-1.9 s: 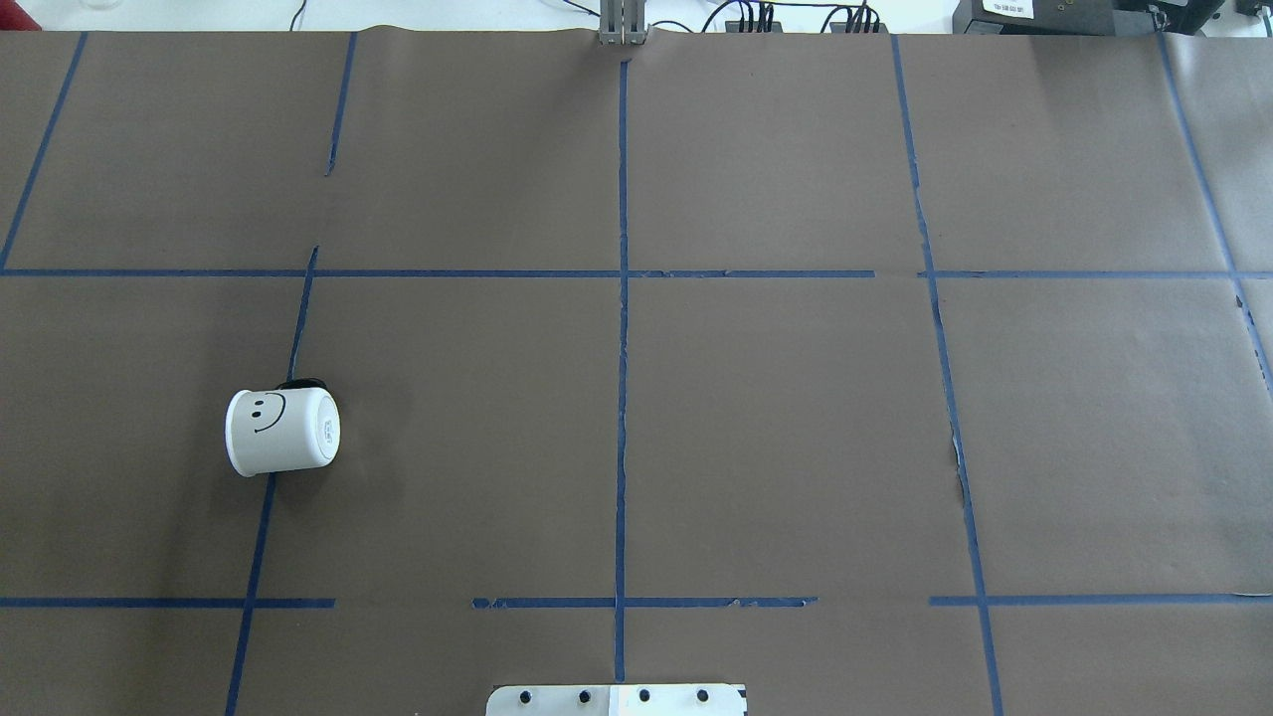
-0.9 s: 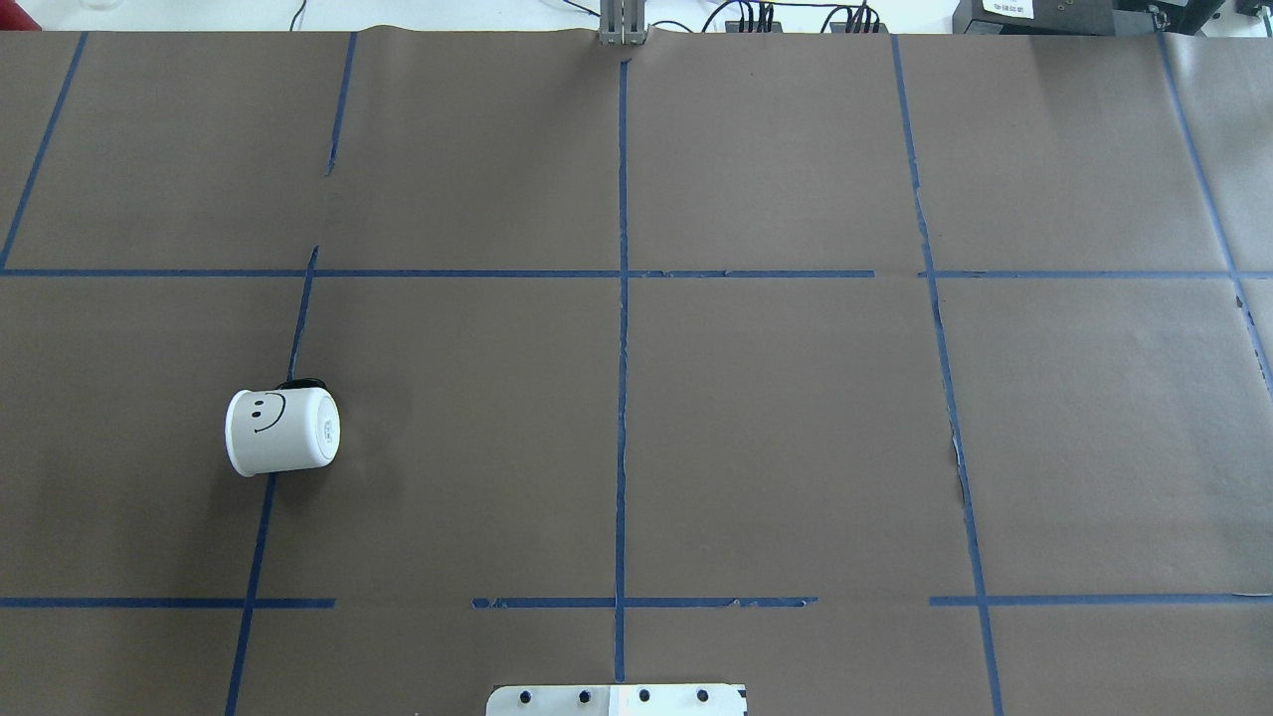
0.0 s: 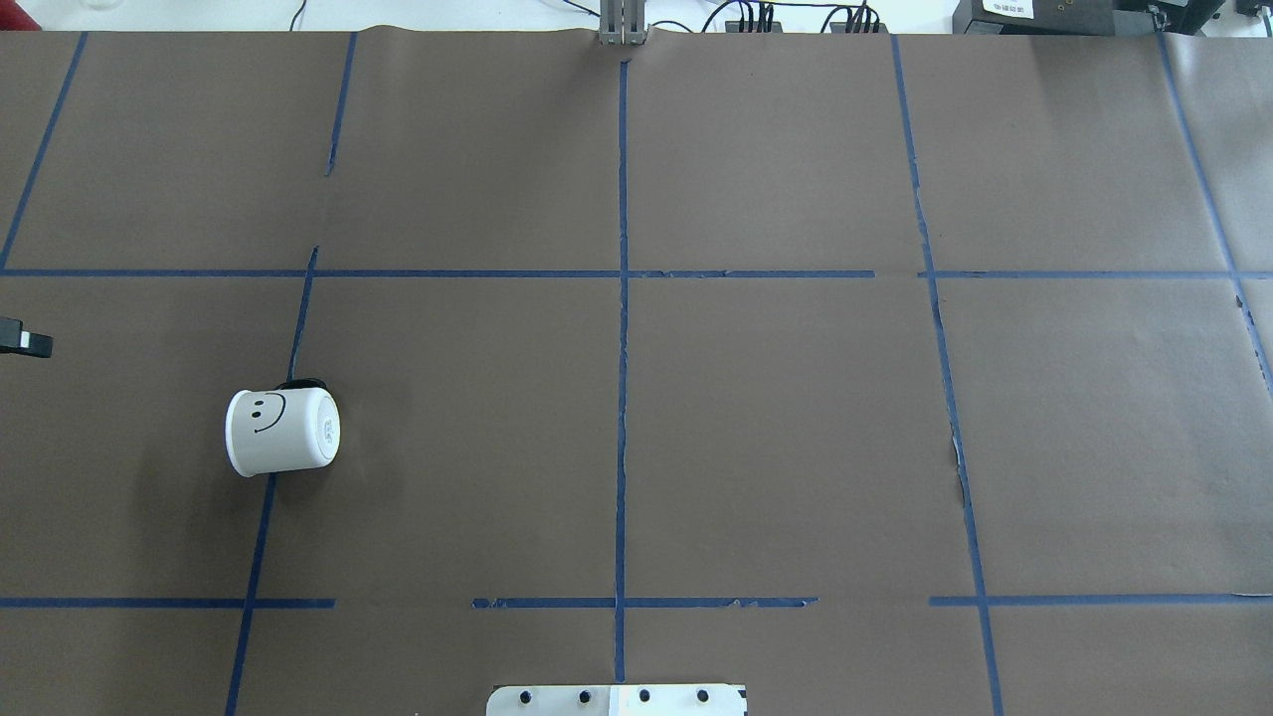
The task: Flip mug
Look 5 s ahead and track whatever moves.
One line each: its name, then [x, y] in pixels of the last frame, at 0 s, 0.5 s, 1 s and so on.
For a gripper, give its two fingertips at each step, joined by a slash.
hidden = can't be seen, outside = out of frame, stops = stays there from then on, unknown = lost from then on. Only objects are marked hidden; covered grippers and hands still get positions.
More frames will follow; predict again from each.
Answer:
white smiley mug: [282, 430] [282, 430] [282, 430] [282, 430] [288, 431] [303, 428] [364, 392] [444, 348] [525, 304] [589, 295] [606, 344]
robot's left gripper: outside/[39, 349] [101, 417]/[152, 395] [192, 416]/[220, 383] [247, 415]/[257, 385] [276, 420]/[278, 403] [313, 413]/[313, 411] [368, 370]/[367, 368] [480, 307]/[482, 305] [600, 264]/[603, 262] [629, 277]/[632, 275] [634, 335]/[637, 334]

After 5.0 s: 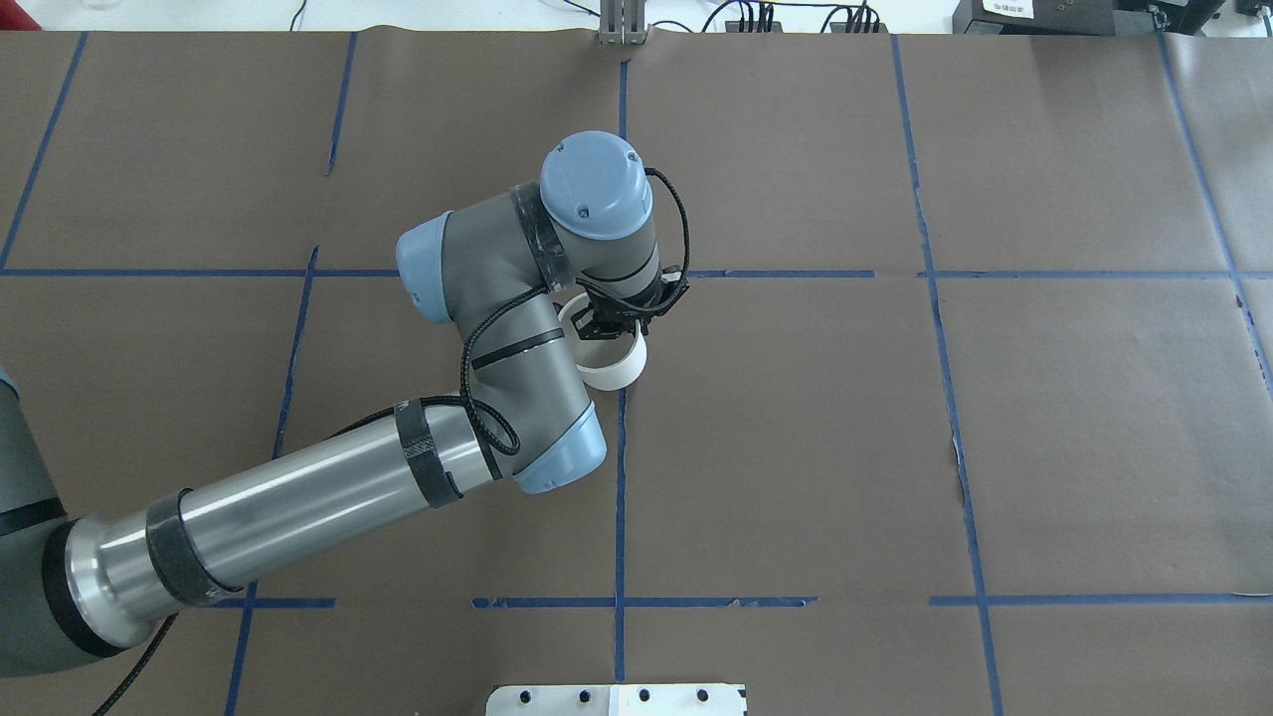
robot's left gripper: [633, 332]/[637, 330] [641, 357]/[648, 354] [606, 363]/[673, 336] [478, 313]/[562, 297] [207, 242]/[289, 262] outside outside outside outside outside outside

